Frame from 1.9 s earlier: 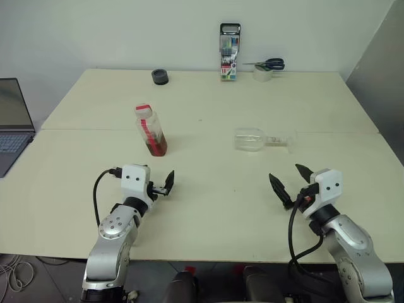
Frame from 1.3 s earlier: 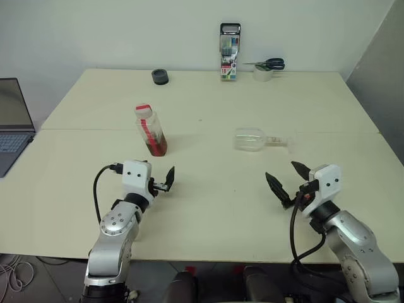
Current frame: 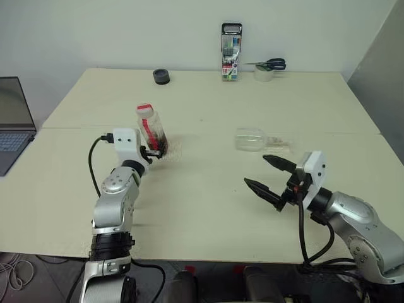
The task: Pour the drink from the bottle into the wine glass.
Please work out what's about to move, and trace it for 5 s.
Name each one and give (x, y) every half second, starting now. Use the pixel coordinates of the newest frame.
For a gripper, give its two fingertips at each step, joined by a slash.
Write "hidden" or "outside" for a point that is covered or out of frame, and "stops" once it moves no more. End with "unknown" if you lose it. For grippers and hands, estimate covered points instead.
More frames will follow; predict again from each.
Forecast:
clear bottle with brown drink: (152, 133) (152, 133) (152, 133) (152, 133) (152, 133) (153, 133) (169, 140) (231, 163) (237, 167) stops
white bottle cap with red stripe: (144, 110) (144, 110) (144, 110) (144, 110) (144, 110) (144, 111) (162, 118) (234, 143) (241, 147) stops
left gripper: (137, 131)/(164, 134) (138, 123)/(166, 127) (138, 116)/(167, 121) (138, 115)/(166, 119) (137, 114)/(165, 117) (140, 115)/(162, 117) (159, 122)/(179, 126) (238, 147)/(248, 159) (246, 153)/(253, 167) stops
right gripper: (244, 178)/(262, 156) (242, 178)/(259, 155) (241, 178)/(257, 155) (241, 180)/(257, 156) (241, 180)/(257, 156) (241, 179)/(257, 156) (244, 173)/(261, 150) (247, 156)/(270, 132) (227, 157)/(250, 136) (227, 150)/(244, 135) (228, 147)/(240, 135)

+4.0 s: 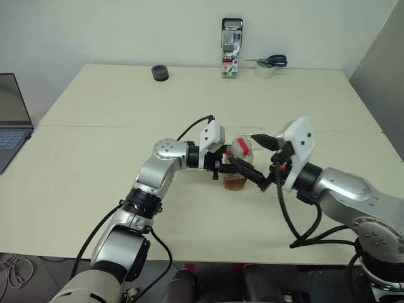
clear bottle with brown drink: (237, 167) (237, 166) (237, 165) (242, 166) (238, 161) (238, 160) (239, 162) (239, 163) (238, 160) stops
white bottle cap with red stripe: (241, 147) (241, 146) (242, 146) (247, 147) (243, 142) (244, 140) (245, 142) (246, 145) (244, 142) (245, 140) (246, 139)
right gripper: (227, 157)/(250, 136) (227, 150)/(244, 135) (228, 147)/(240, 135) (236, 153)/(241, 136) (236, 143)/(258, 125) (230, 134)/(252, 124) (232, 141)/(244, 130) (232, 152)/(242, 138) (229, 150)/(247, 138) (228, 140)/(255, 129) (228, 135)/(257, 125)

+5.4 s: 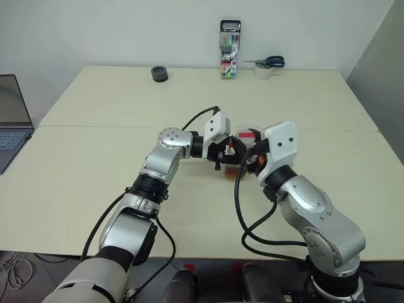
right gripper: (231, 136)/(248, 128) (230, 144)/(239, 129) (227, 155)/(242, 127) (232, 149)/(251, 123) (237, 146)/(258, 122) (242, 147)/(264, 123) (230, 147)/(254, 122) (232, 138)/(259, 116) (232, 142)/(259, 121) (236, 144)/(263, 123) (240, 146)/(266, 124)

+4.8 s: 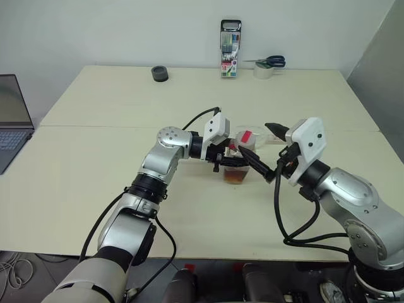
right gripper: (238, 145)/(264, 124) (243, 146)/(269, 126) (248, 148)/(274, 128) (238, 151)/(263, 124) (234, 142)/(260, 116) (233, 141)/(259, 117) (234, 144)/(259, 120) (237, 146)/(262, 122) (238, 146)/(264, 123) stops

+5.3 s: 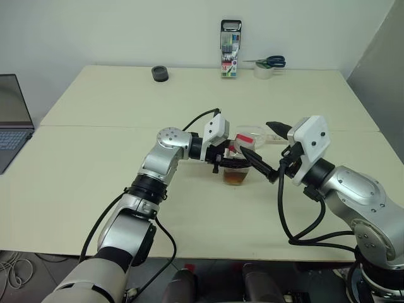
right gripper: (240, 146)/(266, 122) (241, 147)/(266, 124) (239, 149)/(264, 125) (236, 150)/(261, 124) (235, 146)/(259, 120) (236, 141)/(261, 116) (237, 144)/(262, 119) (238, 146)/(262, 121) (237, 146)/(259, 123) (236, 143)/(253, 126) (235, 141)/(247, 129)

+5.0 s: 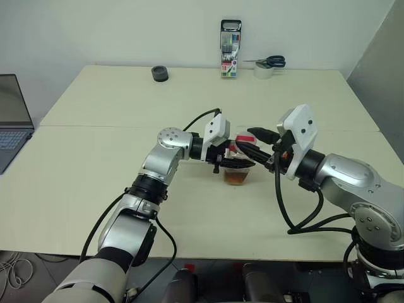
clear bottle with brown drink: (239, 161) (234, 159) (222, 152) (189, 132) (149, 124) (138, 123) (137, 124) (139, 123) (139, 123) (135, 124) (133, 125)
white bottle cap with red stripe: (246, 141) (282, 155) (313, 171) (296, 188) (284, 201) (286, 202) (286, 202) hidden (286, 202) (283, 200) (280, 198)
left gripper: (248, 148)/(256, 164) (242, 146)/(250, 161) (230, 137)/(238, 151) (191, 116)/(203, 125) (143, 106)/(159, 112) (127, 110)/(149, 113) (124, 130)/(153, 135) (136, 151)/(160, 159) (181, 152)/(195, 172) (201, 149)/(212, 173) (206, 147)/(216, 172)
right gripper: (235, 141)/(247, 129) (270, 154)/(287, 144) (305, 166)/(329, 157) (290, 165)/(317, 149) (221, 160)/(240, 135) (199, 160)/(215, 133) (207, 168)/(222, 141) (242, 179)/(258, 154) (270, 163)/(280, 138) (273, 149)/(277, 130) (271, 142)/(272, 131)

